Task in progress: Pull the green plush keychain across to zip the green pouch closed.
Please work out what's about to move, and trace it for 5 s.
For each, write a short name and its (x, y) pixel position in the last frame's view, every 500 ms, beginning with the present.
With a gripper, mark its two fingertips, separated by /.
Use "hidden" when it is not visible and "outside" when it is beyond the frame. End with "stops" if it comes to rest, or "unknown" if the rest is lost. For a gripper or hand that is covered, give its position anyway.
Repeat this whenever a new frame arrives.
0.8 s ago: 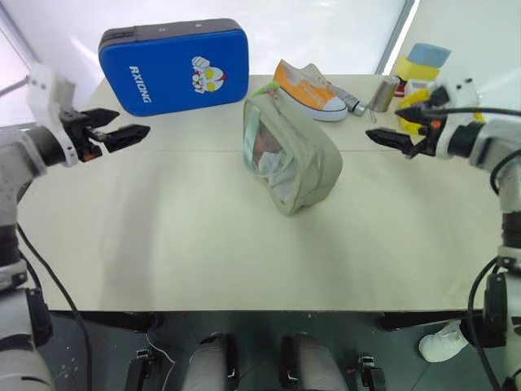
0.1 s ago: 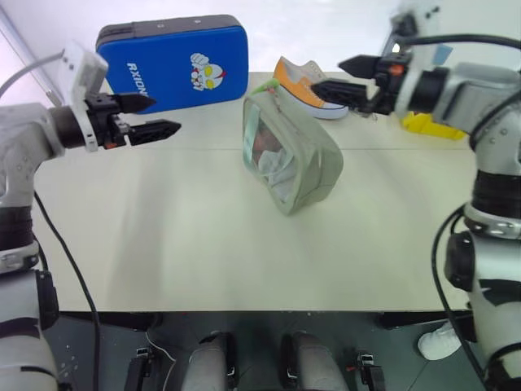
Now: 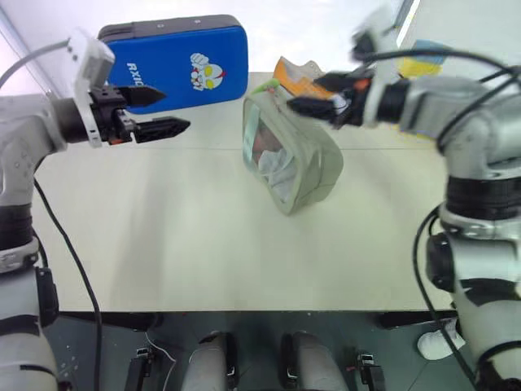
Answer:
green pouch with clear window: (291, 152) (291, 152) (293, 143) (258, 173) (266, 174) stops
green plush keychain: (265, 87) (265, 87) (260, 83) (193, 143) (200, 143) (201, 145) (202, 146) (210, 145) (231, 144) (242, 141) (246, 136)
left gripper: (166, 95)/(191, 123) (186, 102)/(212, 134) (173, 97)/(200, 128) (164, 90)/(193, 121) (164, 97)/(191, 126) (174, 112)/(198, 136) (184, 126)/(204, 146) (204, 132)/(215, 146) (232, 124)/(238, 139) (225, 129)/(233, 150) (195, 142)/(210, 174)
right gripper: (313, 80)/(285, 103) (282, 123)/(261, 152) (294, 124)/(287, 133) (279, 156)/(274, 166) (286, 144)/(289, 171) (297, 153)/(297, 173) (307, 163)/(305, 174) (311, 164)/(306, 173) (308, 160)/(303, 168) stops

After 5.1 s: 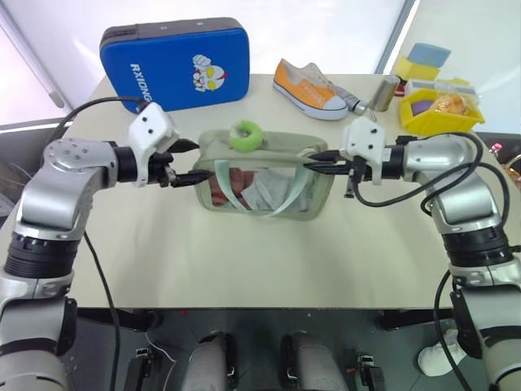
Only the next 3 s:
green plush keychain: (246, 136) (246, 136) (250, 138) (274, 123) (298, 109) hidden hidden
left gripper: (199, 147)/(214, 173) (202, 156)/(209, 164) (204, 159)/(212, 166) (205, 158)/(213, 165) (206, 156)/(214, 164) (211, 158)/(218, 165) (213, 158)/(221, 165)
right gripper: (308, 156)/(303, 165) (304, 152)/(300, 173) (254, 123)/(248, 157) (275, 114)/(270, 136) (296, 104)/(291, 114) (327, 144)/(323, 153) (332, 178)/(329, 186)

